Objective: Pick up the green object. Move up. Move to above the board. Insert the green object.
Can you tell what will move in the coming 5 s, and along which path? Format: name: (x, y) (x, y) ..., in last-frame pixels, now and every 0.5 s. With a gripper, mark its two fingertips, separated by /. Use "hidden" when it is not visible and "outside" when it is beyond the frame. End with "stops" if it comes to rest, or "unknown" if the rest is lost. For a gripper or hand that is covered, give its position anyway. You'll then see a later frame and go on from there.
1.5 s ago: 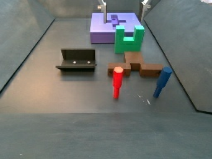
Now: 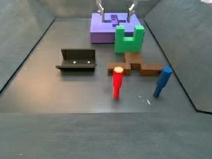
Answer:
green U-shaped block: (129, 39) (129, 39) (129, 39) (129, 39) (129, 39) (130, 39) (131, 40) (132, 38) (133, 24) hidden hidden
gripper: (103, 20)/(126, 21) (105, 24)/(127, 25) (107, 32)/(128, 32) (108, 37)/(129, 37) (114, 37)/(124, 37) (114, 36)/(124, 36) (116, 38)/(125, 37) (116, 37)/(126, 37) (118, 8)/(129, 8) outside outside

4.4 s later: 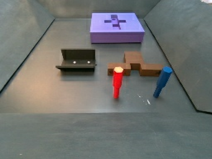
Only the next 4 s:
green U-shaped block: hidden hidden hidden (113, 0) (113, 3) (115, 6) (115, 8) (116, 9) (116, 13)
gripper: outside outside outside outside outside (103, 1)/(111, 2) (103, 3)/(111, 4) (103, 4)/(111, 5) (104, 9)/(112, 9)

